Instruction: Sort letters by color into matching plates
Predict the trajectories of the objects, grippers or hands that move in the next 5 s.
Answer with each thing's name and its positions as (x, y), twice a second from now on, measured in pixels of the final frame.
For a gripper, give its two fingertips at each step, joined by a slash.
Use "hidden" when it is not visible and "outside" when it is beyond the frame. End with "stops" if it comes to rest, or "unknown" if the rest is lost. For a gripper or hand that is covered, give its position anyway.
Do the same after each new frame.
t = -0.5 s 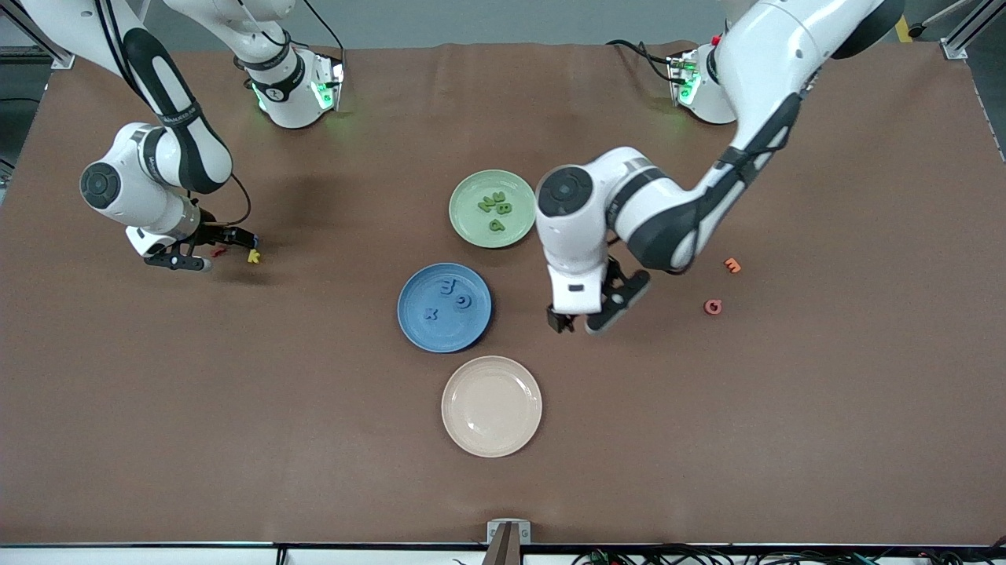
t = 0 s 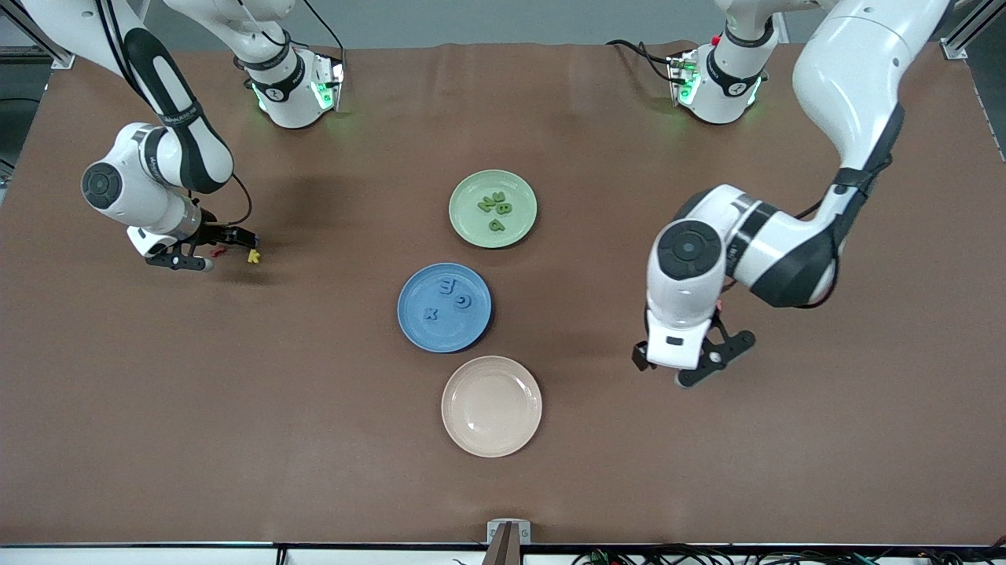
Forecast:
small blue letter: (255, 242) (255, 242) (255, 242) (255, 242) (255, 242) (255, 242) (255, 242) (249, 239) (251, 252) (315, 268) (363, 288)
robot's left gripper: (655, 365)/(697, 339) (706, 373)/(754, 354) (789, 340)/(843, 322) (850, 250)/(913, 238) (846, 190)/(909, 183) (825, 174)/(893, 172) (835, 173)/(903, 169) stops
robot's right gripper: (216, 241)/(252, 245) (229, 244)/(266, 245) (232, 244)/(267, 244) (236, 240)/(269, 241) (243, 240)/(265, 241) (246, 240)/(259, 240) (247, 240)/(257, 240) (243, 237)/(254, 237) (244, 250)/(256, 249) (306, 264)/(320, 264) (375, 283)/(388, 283)

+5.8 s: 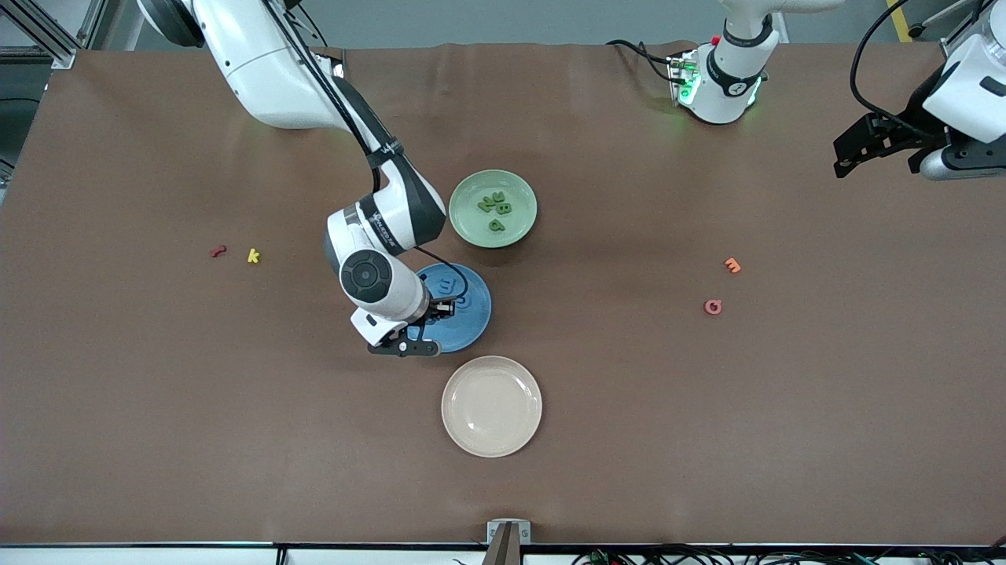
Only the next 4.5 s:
robot's right gripper: (426, 315)/(438, 315) (439, 320)/(450, 320) (441, 322)/(452, 322) (432, 321)/(463, 321) (389, 258)/(437, 258) (248, 150)/(307, 151) (91, 166)/(148, 166) (20, 185)/(86, 185) (23, 201)/(89, 201) (19, 200)/(87, 200)

